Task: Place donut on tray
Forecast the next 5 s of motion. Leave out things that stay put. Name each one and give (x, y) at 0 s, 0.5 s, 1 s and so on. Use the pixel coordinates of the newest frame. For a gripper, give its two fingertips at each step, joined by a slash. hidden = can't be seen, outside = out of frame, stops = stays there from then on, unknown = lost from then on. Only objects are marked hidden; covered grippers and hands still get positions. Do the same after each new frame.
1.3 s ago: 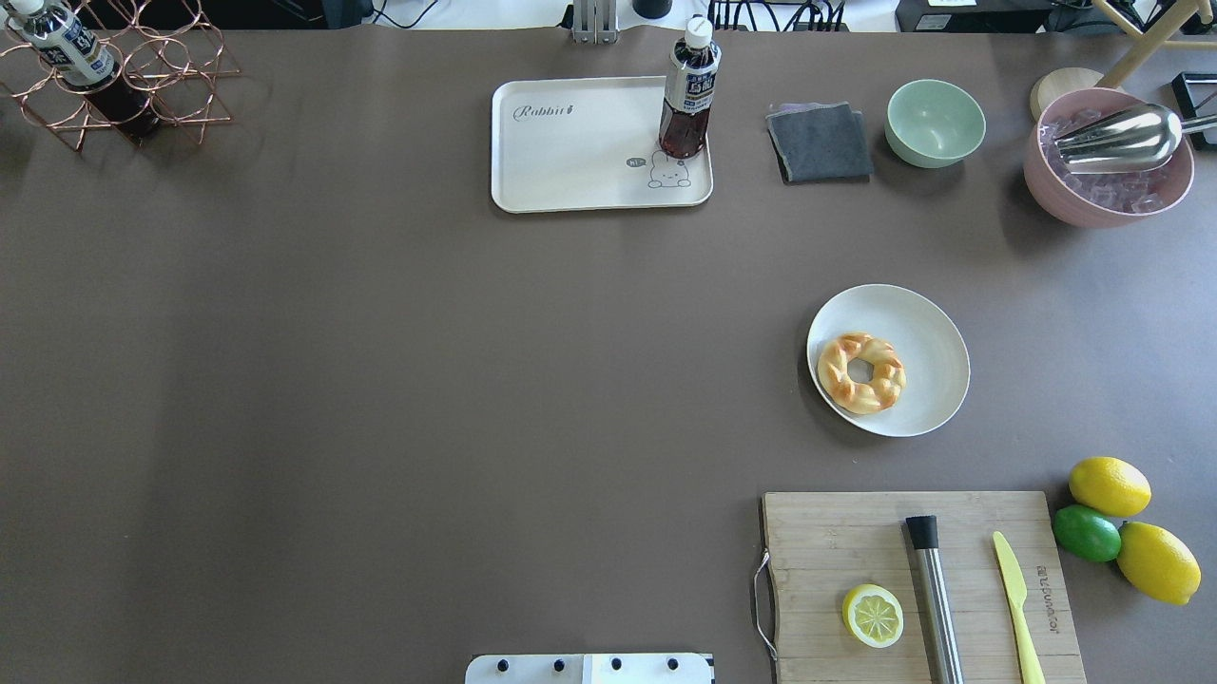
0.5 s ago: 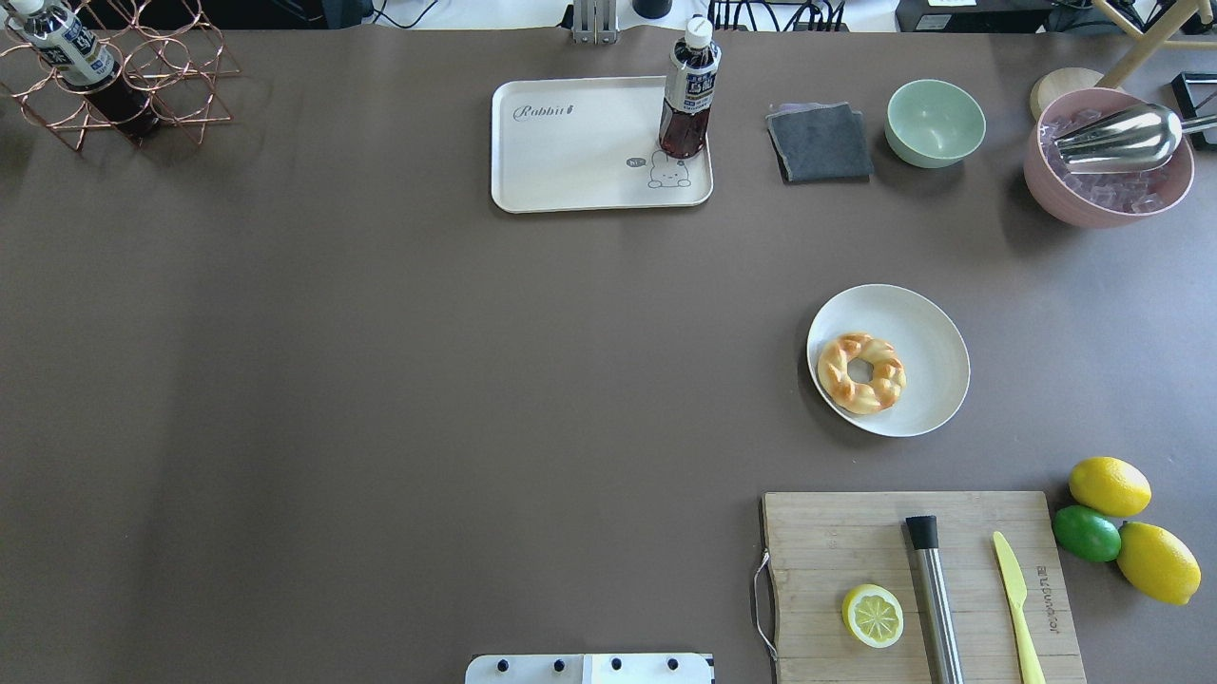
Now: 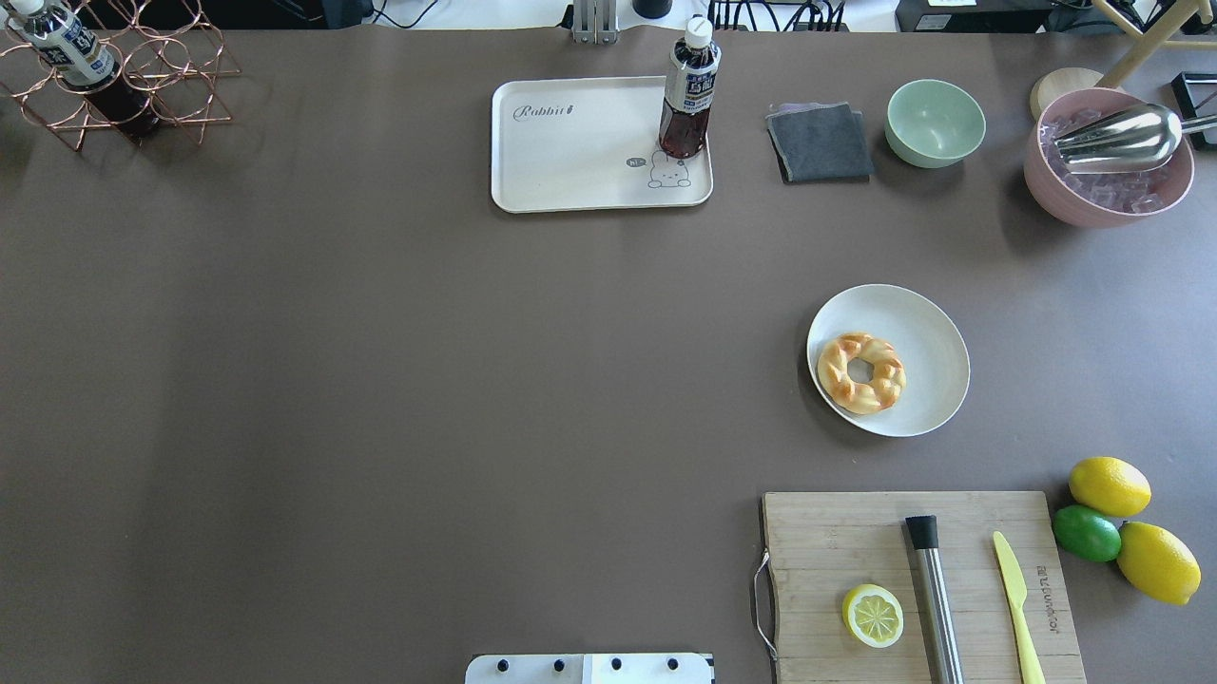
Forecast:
white round plate: (888, 359) (888, 359) (888, 359) (888, 359) (888, 359) (888, 359) (888, 360) (887, 365) (877, 356) (834, 300) (765, 270)
golden twisted donut: (861, 372) (861, 372) (861, 372) (861, 372) (861, 372) (861, 372) (861, 373) (861, 379) (851, 371) (806, 316) (735, 284)
robot's right gripper: outside outside (1126, 230)/(1189, 217) (991, 281)/(1049, 271) (933, 327)/(987, 316) (925, 343)/(978, 331) (933, 351)/(966, 344) (937, 353)/(960, 348) (940, 350)/(944, 349) (944, 302)/(947, 301) (830, 252)/(833, 253)

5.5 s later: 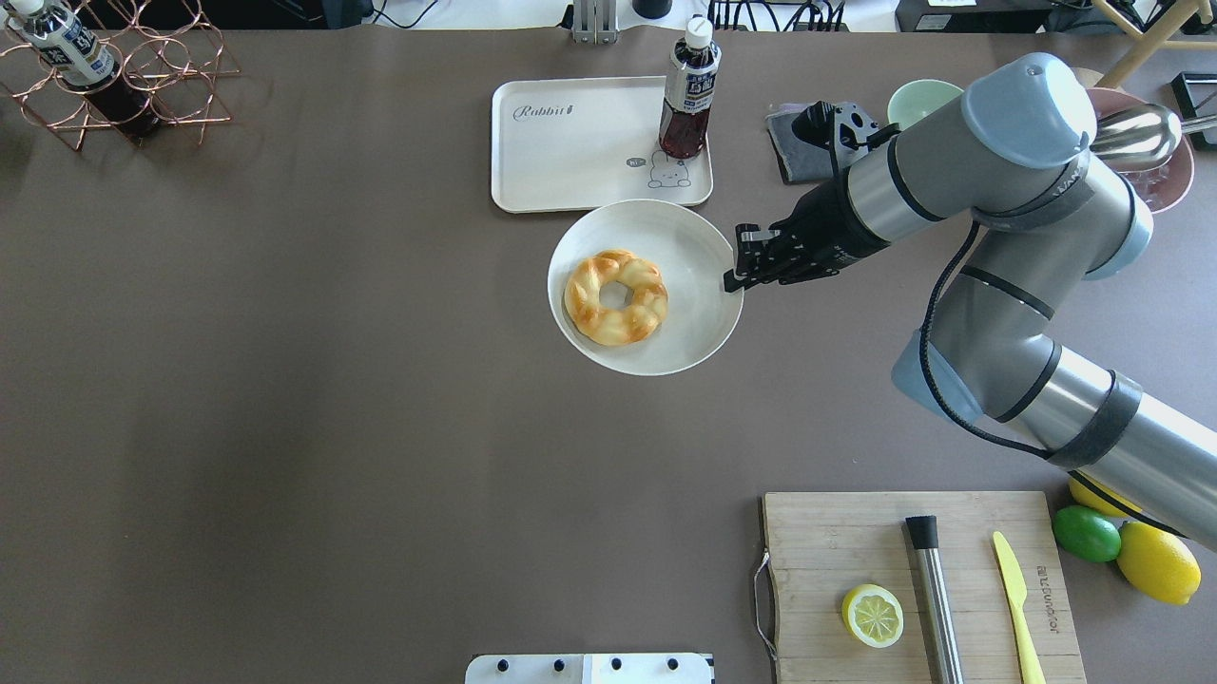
white round plate: (645, 287) (621, 294) (600, 298) (583, 295) (578, 291) (578, 287) (571, 280) (563, 272) stops
golden twisted donut: (616, 296) (592, 303) (570, 307) (553, 304) (548, 300) (548, 297) (540, 288) (532, 279) stops
robot's left gripper: outside outside/(49, 168) (207, 206)/(262, 180) (288, 216)/(344, 184) (332, 230)/(389, 198) (360, 242)/(418, 209) (382, 244)/(439, 209) (404, 256)/(459, 224) (433, 256)/(464, 238) (454, 272)/(481, 256) (464, 269)/(473, 263)
robot's right gripper: (729, 283)/(732, 283) (694, 297)/(697, 298) (681, 304)/(684, 304) (665, 297)/(668, 298) (662, 295)/(665, 295) (661, 292)/(664, 293) (649, 279)/(652, 279) stops

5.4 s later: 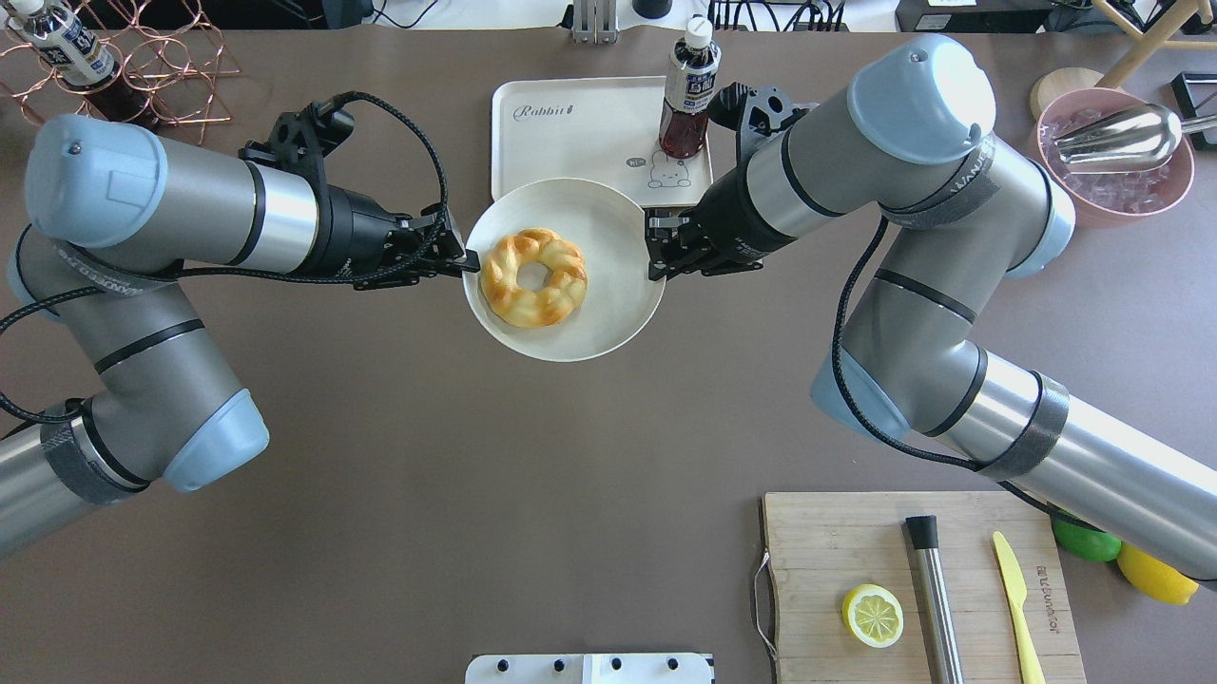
white round plate: (565, 268) (562, 261) (560, 254) (557, 258) (494, 284) (399, 305) (318, 300) (310, 266) (398, 219) (495, 166) (541, 139)
golden twisted donut: (534, 277) (532, 273) (530, 270) (528, 275) (467, 299) (372, 317) (293, 311) (285, 279) (372, 233) (470, 182) (518, 157)
robot's left gripper: (464, 270)/(473, 265) (467, 272)/(470, 270) (465, 275)/(469, 273) (463, 290)/(465, 289) (404, 310)/(406, 309) (276, 317)/(278, 316) (184, 308)/(186, 307) (205, 290)/(208, 289) (311, 239)/(313, 237) (420, 197)/(422, 196) (483, 158)/(485, 156)
robot's right gripper: (649, 274)/(652, 275) (649, 271)/(652, 272) (633, 256)/(669, 267) (620, 230)/(693, 256) (675, 203)/(746, 234) (764, 195)/(830, 223) (925, 208)/(991, 221) (1100, 246)/(1172, 238) outside outside outside

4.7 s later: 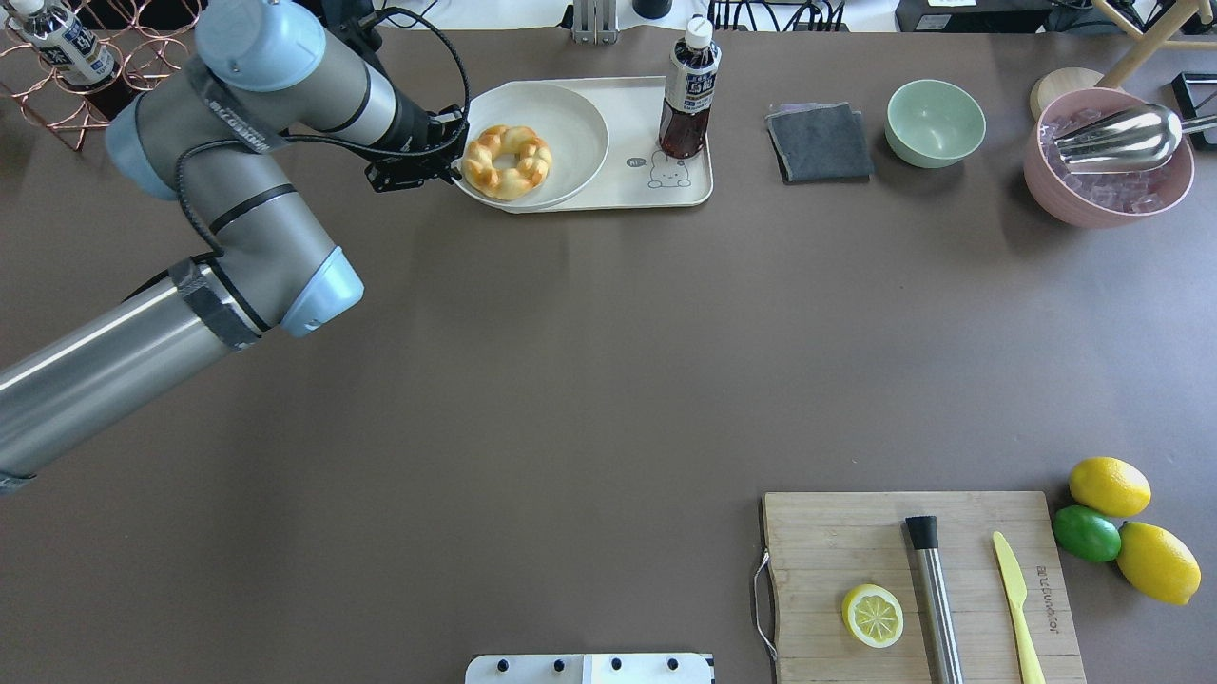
white round plate: (530, 144) (547, 136) (563, 127) (574, 122) (576, 135) stops
golden twisted donut: (506, 161) (525, 154) (544, 146) (557, 141) (561, 154) stops
robot's left gripper: (448, 178)/(450, 177) (490, 154)/(492, 153) (503, 156)/(505, 154) (511, 164)/(513, 162) (502, 175)/(524, 156) (480, 174)/(530, 133) (385, 191)/(444, 155) (171, 224)/(241, 198) outside outside outside

